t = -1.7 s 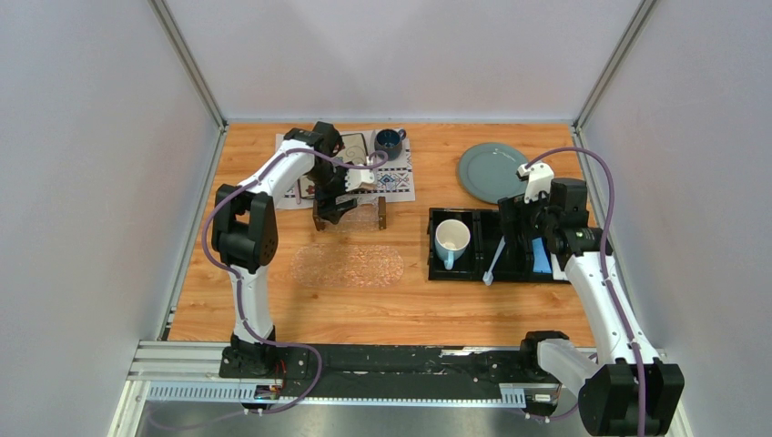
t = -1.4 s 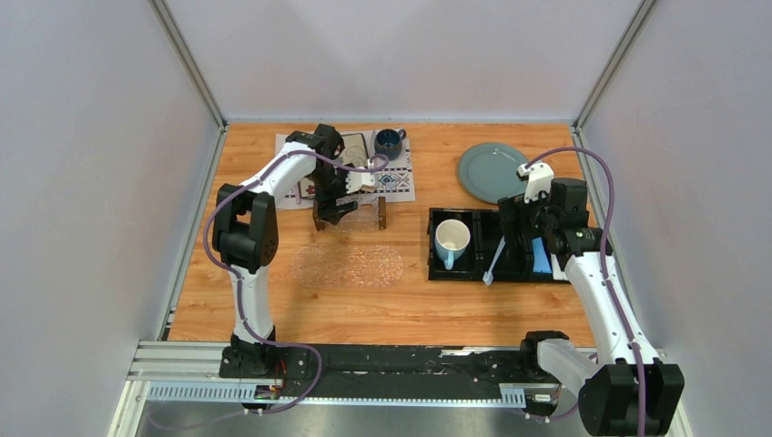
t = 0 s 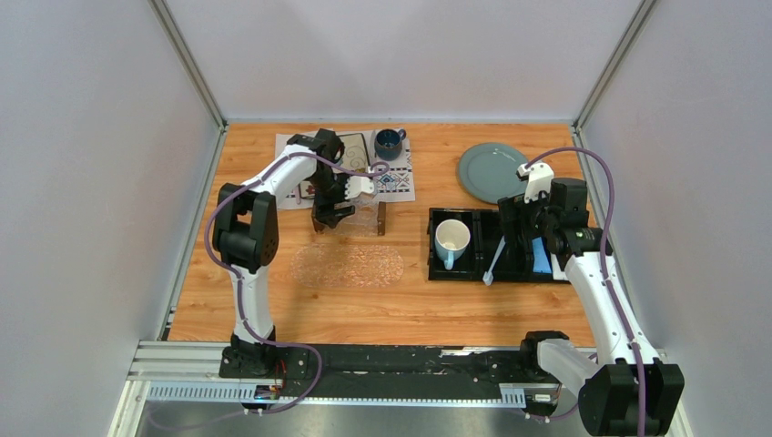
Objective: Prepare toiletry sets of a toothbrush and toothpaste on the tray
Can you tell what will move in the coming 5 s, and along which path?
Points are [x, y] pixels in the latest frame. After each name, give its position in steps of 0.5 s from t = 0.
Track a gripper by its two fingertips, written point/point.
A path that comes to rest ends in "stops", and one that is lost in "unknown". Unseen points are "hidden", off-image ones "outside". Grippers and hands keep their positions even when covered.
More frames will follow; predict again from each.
clear holder with brown wooden ends: [349, 217] [342, 223] [341, 232] [343, 241] [340, 250] [337, 257] stops
robot's left gripper: [336, 205]/[335, 227] [332, 203]/[331, 228] [328, 218]/[330, 243] [330, 225]/[333, 251] [327, 232]/[328, 258] [325, 242]/[323, 268] [322, 245]/[320, 272] stops
robot's right gripper: [502, 224]/[537, 213] [502, 224]/[537, 213] [502, 225]/[537, 213] [502, 225]/[537, 213] [502, 226]/[537, 214] [502, 227]/[537, 216] [502, 227]/[537, 216] [502, 227]/[537, 216] [502, 227]/[537, 216] [502, 227]/[537, 216] [491, 217]/[525, 202]

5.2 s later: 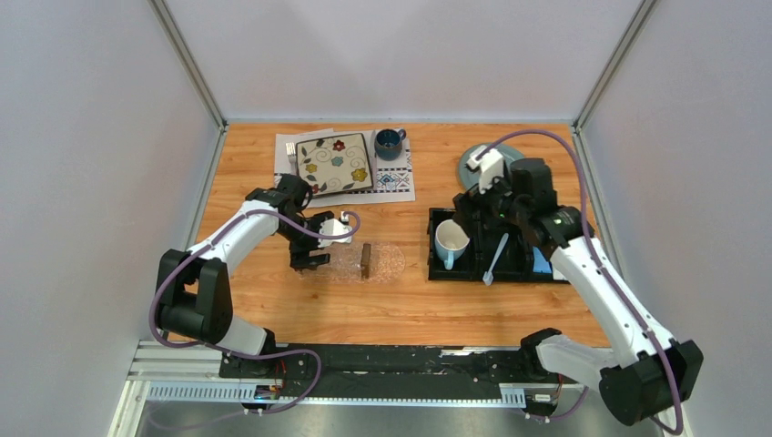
robot's left gripper: [318, 242]/[316, 268] [319, 239]/[317, 266] [319, 240]/[317, 267] [319, 240]/[318, 267] [319, 240]/[318, 267] [319, 239]/[318, 267] [319, 236]/[318, 264] [318, 239]/[316, 267] [316, 238]/[315, 267] [317, 229]/[316, 259] [314, 207]/[322, 239]
robot's right gripper: [455, 218]/[483, 195] [405, 234]/[426, 211] [370, 244]/[388, 223] [357, 248]/[375, 230] [355, 244]/[374, 228] [355, 244]/[373, 229] [355, 243]/[372, 229] [354, 245]/[370, 230] [354, 248]/[373, 230] [352, 241]/[372, 220] [394, 206]/[416, 184]

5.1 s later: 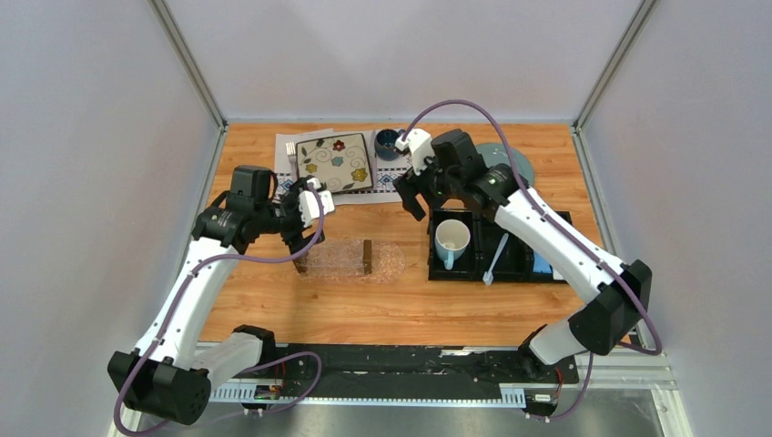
light blue mug with white interior: [452, 240] [452, 240] [453, 241] [453, 241] [454, 239] [454, 230] [439, 223] [419, 234] [405, 243] [395, 249] [394, 250]
robot's left gripper: [315, 207]/[324, 239] [318, 211]/[327, 241] [319, 215]/[328, 245] [319, 218]/[327, 248] [319, 219]/[327, 248] [319, 221]/[328, 249] [311, 205]/[325, 230] [289, 195]/[308, 214] [281, 194]/[300, 213] stops
robot's right gripper: [405, 207]/[427, 185] [439, 238]/[456, 216] [442, 254]/[456, 235] [442, 256]/[451, 244] [448, 252]/[450, 247] [452, 240]/[453, 238] [435, 232]/[436, 229] [416, 247]/[416, 244] [403, 257]/[403, 255] [396, 260]/[396, 258] [395, 262]/[394, 260]

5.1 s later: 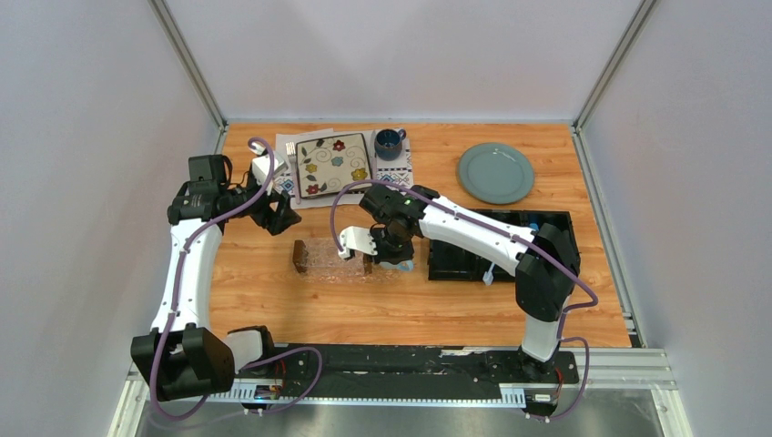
robot's right gripper: [395, 262]/[395, 260] [394, 263]/[394, 261] [395, 265]/[395, 264] [396, 267]/[395, 263] [395, 267]/[394, 259] [396, 269]/[393, 254] [393, 255]/[392, 235] [451, 214]/[464, 192] [519, 220]/[543, 209] [534, 234]/[561, 229] [543, 242]/[564, 239]

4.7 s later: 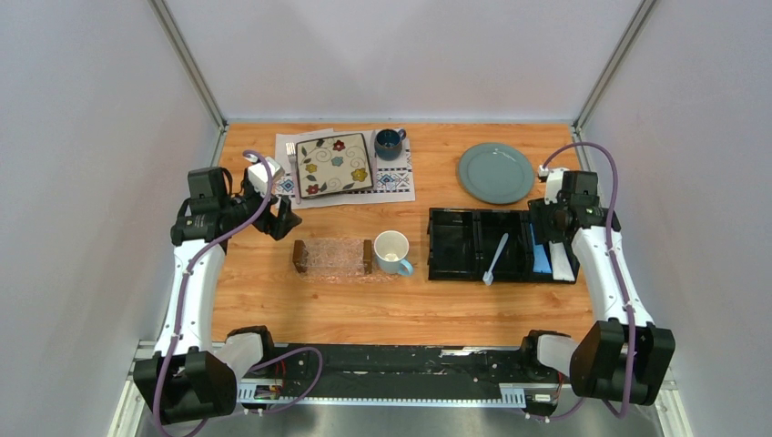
blue toothpaste tube: [539, 247] [539, 247] [534, 247] [533, 247] [532, 247] [535, 248] [539, 240] [529, 231] [482, 226] [434, 220] [419, 222]
robot's left gripper: [279, 200]/[300, 218] [277, 199]/[299, 217] [282, 199]/[303, 218] [287, 200]/[306, 219] [286, 201]/[306, 220] [286, 202]/[305, 221] [286, 201]/[305, 221] [289, 201]/[308, 221] [327, 194]/[341, 227] [356, 190]/[365, 228] [386, 195]/[386, 234]
robot's right gripper: [539, 237]/[564, 233] [542, 243]/[564, 240] [528, 242]/[550, 239] [527, 244]/[545, 240] [523, 253]/[538, 250] [527, 253]/[534, 252] [534, 244]/[539, 243] [542, 227]/[546, 227] [487, 214]/[491, 212] [433, 222]/[436, 219] [414, 224]/[415, 220]

